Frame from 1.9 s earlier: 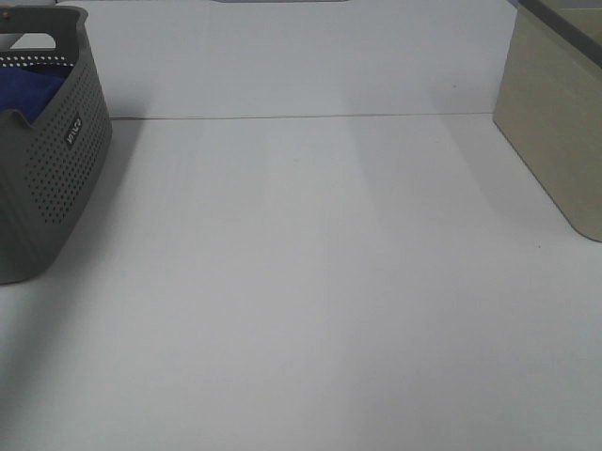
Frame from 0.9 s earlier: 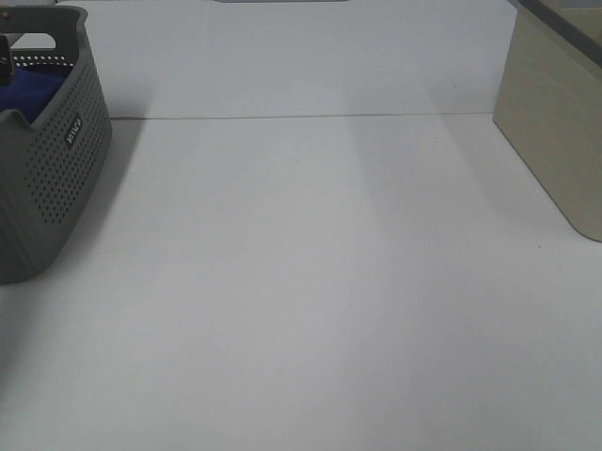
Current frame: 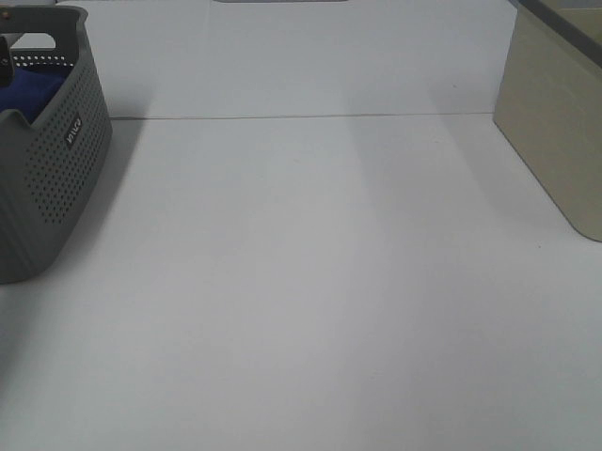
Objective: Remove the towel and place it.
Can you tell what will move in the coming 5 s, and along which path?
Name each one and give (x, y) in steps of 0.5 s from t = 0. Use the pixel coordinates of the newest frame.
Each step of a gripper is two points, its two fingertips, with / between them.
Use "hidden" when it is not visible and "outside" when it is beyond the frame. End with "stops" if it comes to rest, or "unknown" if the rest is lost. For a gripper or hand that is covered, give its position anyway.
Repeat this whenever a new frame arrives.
blue towel: (26, 92) (26, 92) (25, 86) (24, 75) (22, 68) (82, 57) (143, 47) (165, 58) (179, 65) (180, 67) (184, 68)
right gripper: outside outside outside outside outside outside (426, 138)/(476, 81) (351, 82)/(385, 37) (287, 65)/(315, 21) (239, 105)/(276, 47) (251, 98)/(275, 59)

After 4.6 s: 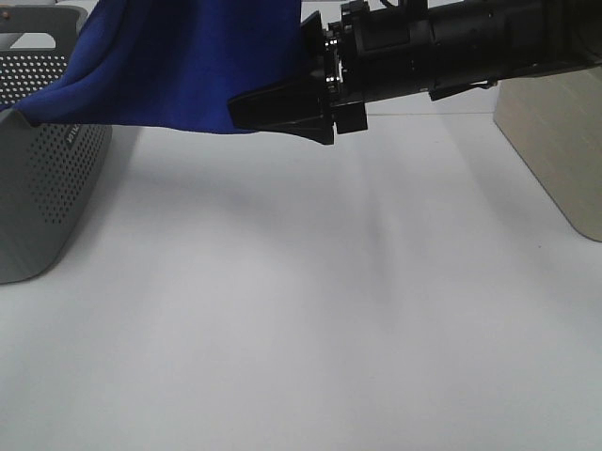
blue towel: (181, 68) (184, 68) (188, 68) (210, 64) (257, 64) (389, 101) (370, 96) (336, 85) (326, 81) (317, 77) (312, 78)
right gripper: (229, 113)/(268, 52) (256, 95)/(277, 61) (283, 77)/(286, 70) (332, 70)/(335, 63) outside outside outside outside outside outside outside

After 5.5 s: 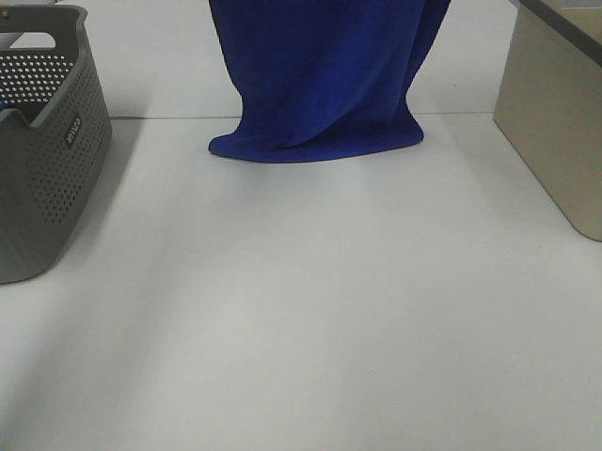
blue towel: (323, 77) (354, 84) (356, 98) (317, 110) (314, 161) (316, 267) (317, 319) stops
left gripper: outside outside outside outside (9, 116)/(11, 107) (26, 327)/(28, 317) (19, 445)/(21, 438) outside outside outside outside
right gripper: outside outside outside outside (539, 91)/(539, 78) (568, 263)/(568, 250) (572, 378)/(572, 366) outside outside outside outside

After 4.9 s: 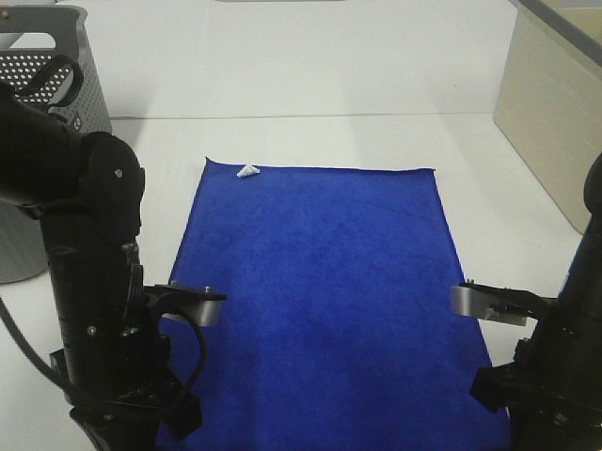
left gripper: outside outside outside outside outside (167, 247)/(212, 288) (145, 167)/(199, 196) (127, 126)/(196, 154) (153, 145)/(218, 161) (165, 169)/(229, 177) (166, 183)/(229, 188)
right gripper: outside outside outside outside outside (464, 252)/(528, 251) (495, 148)/(561, 161) (476, 151)/(545, 165) (451, 142)/(512, 154) (429, 154)/(484, 167) (415, 172)/(466, 188)

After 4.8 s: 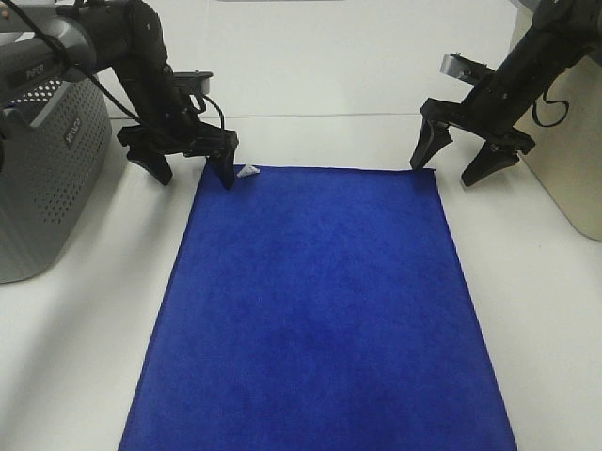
blue towel: (318, 321) (318, 321) (318, 321) (318, 321) (319, 323) (319, 323) (319, 323) (319, 323) (319, 321) (329, 300) (323, 290)
left gripper: (166, 183)/(229, 188) (167, 183)/(229, 187) (184, 183)/(244, 185) (204, 182)/(262, 183) (232, 180)/(292, 185) (241, 181)/(292, 186) (250, 185)/(282, 189) (258, 189)/(273, 191) (254, 183)/(260, 185) (255, 144)/(261, 144) (251, 107)/(257, 106)
right gripper: (415, 168)/(467, 184) (415, 179)/(465, 194) (413, 179)/(462, 194) (407, 179)/(455, 193) (383, 185)/(421, 188) (388, 190)/(411, 188) (390, 191)/(406, 189) (393, 193)/(401, 191) (399, 183)/(403, 182) (395, 124)/(399, 122) (392, 97)/(396, 96)

